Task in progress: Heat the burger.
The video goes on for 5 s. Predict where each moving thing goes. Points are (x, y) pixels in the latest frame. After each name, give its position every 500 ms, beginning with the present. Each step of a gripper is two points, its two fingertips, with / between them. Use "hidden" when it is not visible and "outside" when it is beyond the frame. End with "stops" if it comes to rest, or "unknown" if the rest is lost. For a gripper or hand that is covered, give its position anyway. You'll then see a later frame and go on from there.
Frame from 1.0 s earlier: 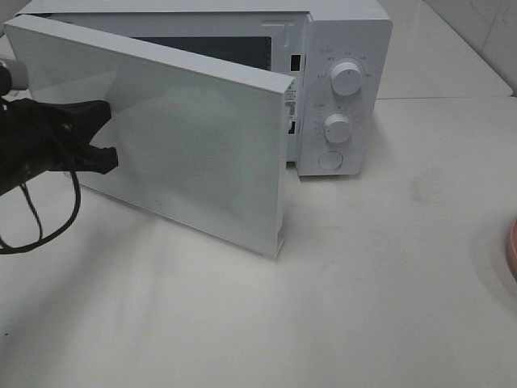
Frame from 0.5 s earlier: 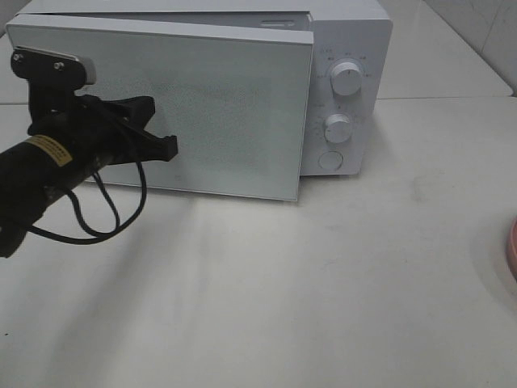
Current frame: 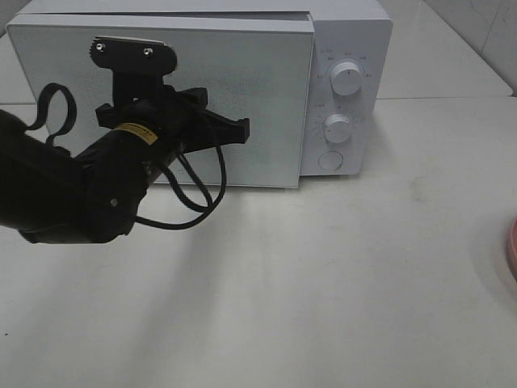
black robot gripper: (205, 96)/(247, 130) (250, 97)/(290, 128) (267, 85)/(309, 112) (281, 184)/(275, 185) (204, 228)/(142, 206) (117, 200)/(32, 171) outside outside outside outside outside

